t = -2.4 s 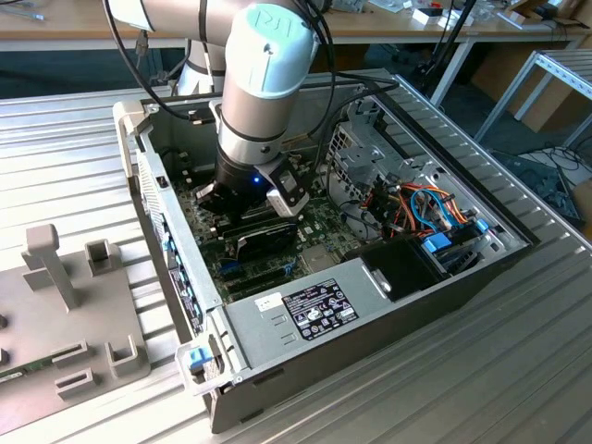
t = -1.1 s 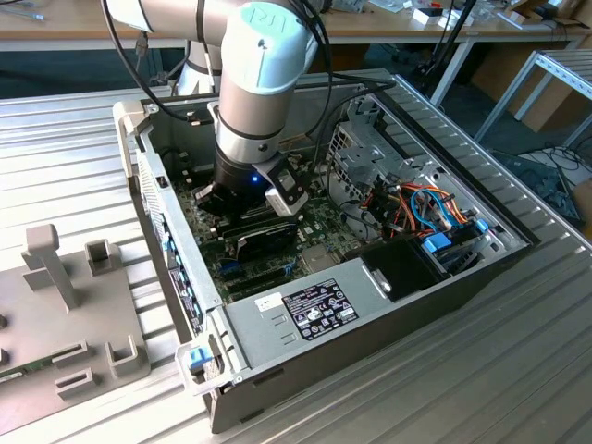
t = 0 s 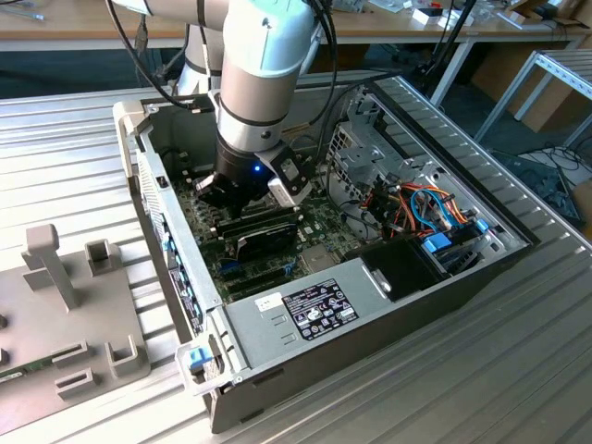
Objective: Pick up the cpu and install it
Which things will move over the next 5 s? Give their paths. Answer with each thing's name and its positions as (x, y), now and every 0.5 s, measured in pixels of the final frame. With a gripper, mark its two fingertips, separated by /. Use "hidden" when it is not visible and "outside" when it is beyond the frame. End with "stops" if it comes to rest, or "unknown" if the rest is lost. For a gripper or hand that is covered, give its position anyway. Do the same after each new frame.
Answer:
gripper: (236, 212)/(235, 212) (236, 207)/(236, 207) (237, 207)/(236, 207) (237, 206)/(237, 206) (240, 202)/(239, 202) stops

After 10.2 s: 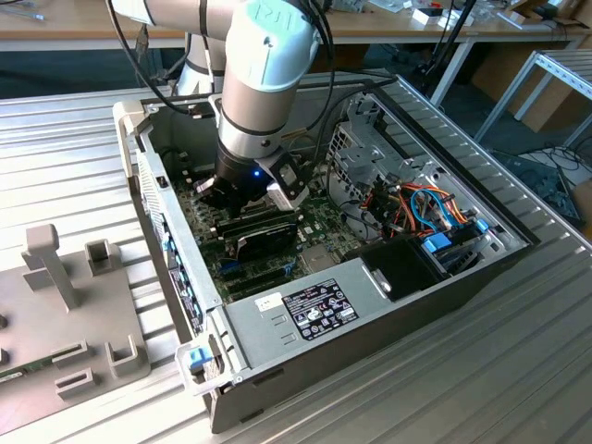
gripper: (235, 211)/(234, 211) (234, 212)/(234, 212) (234, 212)/(234, 212) (234, 213)/(234, 213) (234, 214)/(234, 214) (234, 213)/(234, 214) (235, 212)/(234, 212) (235, 209)/(235, 209) (236, 202)/(236, 202) (237, 197)/(236, 198) (237, 194)/(237, 194)

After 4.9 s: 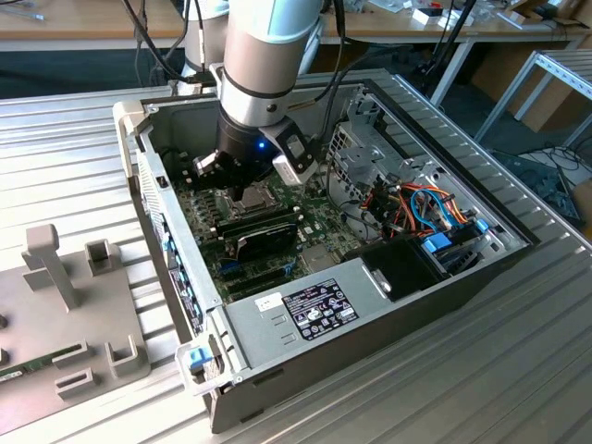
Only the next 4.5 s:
gripper: (237, 194)/(237, 194) (237, 194)/(237, 194) (242, 192)/(241, 193) (247, 191)/(247, 191) (254, 189)/(254, 189) (260, 188)/(260, 188) (262, 187)/(262, 187) (263, 182)/(263, 182) (265, 176)/(264, 176) (266, 173)/(266, 173)

